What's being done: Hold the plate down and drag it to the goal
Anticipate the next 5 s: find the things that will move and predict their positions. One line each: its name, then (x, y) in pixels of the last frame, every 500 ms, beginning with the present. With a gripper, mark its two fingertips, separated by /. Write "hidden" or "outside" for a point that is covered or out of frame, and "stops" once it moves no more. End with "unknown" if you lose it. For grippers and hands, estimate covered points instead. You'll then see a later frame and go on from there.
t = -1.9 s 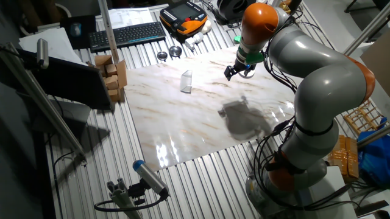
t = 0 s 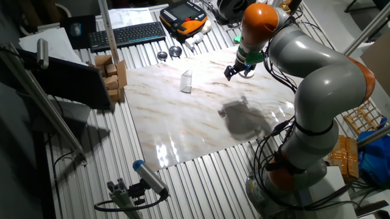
gripper: (228, 80)/(243, 76) (228, 80)/(243, 76) (228, 80)/(243, 76) (229, 80)/(242, 76) (232, 80)/(238, 78) (235, 79)/(235, 78) (235, 79)/(235, 79) (234, 79)/(234, 79) (236, 79)/(236, 79) (237, 79)/(237, 79) (240, 78)/(240, 78)

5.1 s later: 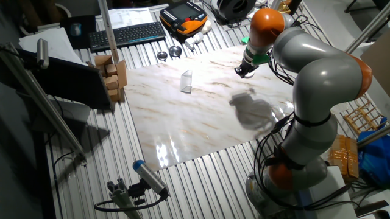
gripper: (240, 78)/(240, 78) (242, 77)/(242, 77) (241, 76)/(241, 76) (241, 76)/(241, 76) (241, 76)/(241, 76) (242, 76)/(242, 76) (244, 73)/(244, 73) (245, 70)/(245, 70) (246, 68)/(246, 68) stops

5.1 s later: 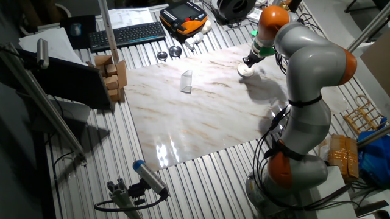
gripper: (247, 67)/(247, 67) (247, 68)/(247, 68) (248, 68)/(248, 68) (248, 68)/(248, 68) (248, 69)/(248, 69) (246, 70)/(246, 70) (244, 71)/(244, 71) (243, 71)/(243, 71) (241, 72)/(241, 72) (240, 73)/(240, 73) (238, 73)/(238, 73)

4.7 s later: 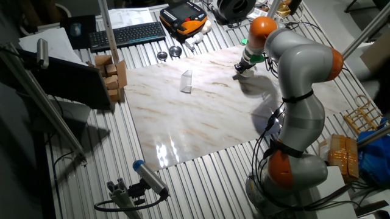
small white round plate: (246, 72) (245, 72) (244, 73) (243, 73) (241, 74) (240, 74) (240, 74) (240, 74) (239, 74) (238, 75) (236, 75)
gripper: (239, 73)/(239, 73) (238, 73)/(238, 73) (237, 74)/(237, 74) (235, 74)/(235, 74) (234, 74)/(234, 74) (232, 75)/(232, 75) (232, 75)/(232, 75) (234, 74)/(234, 74) (232, 76)/(232, 76) (230, 76)/(230, 76) (229, 77)/(229, 77)

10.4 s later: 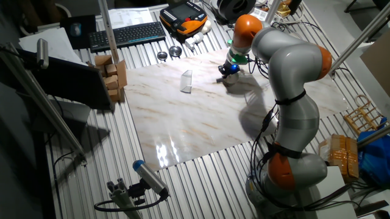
small white round plate: (231, 77) (229, 78) (227, 78) (225, 79) (223, 80) (221, 80) (218, 81) (216, 82) (214, 82) (212, 83) (210, 83)
gripper: (223, 78)/(223, 78) (221, 79)/(221, 79) (219, 79)/(219, 79) (218, 80)/(218, 80) (215, 80)/(215, 80) (214, 81)/(214, 81) (212, 81)/(212, 81) (209, 82)/(209, 82) (207, 83)/(207, 83) (205, 83)/(205, 83) (203, 84)/(203, 84)

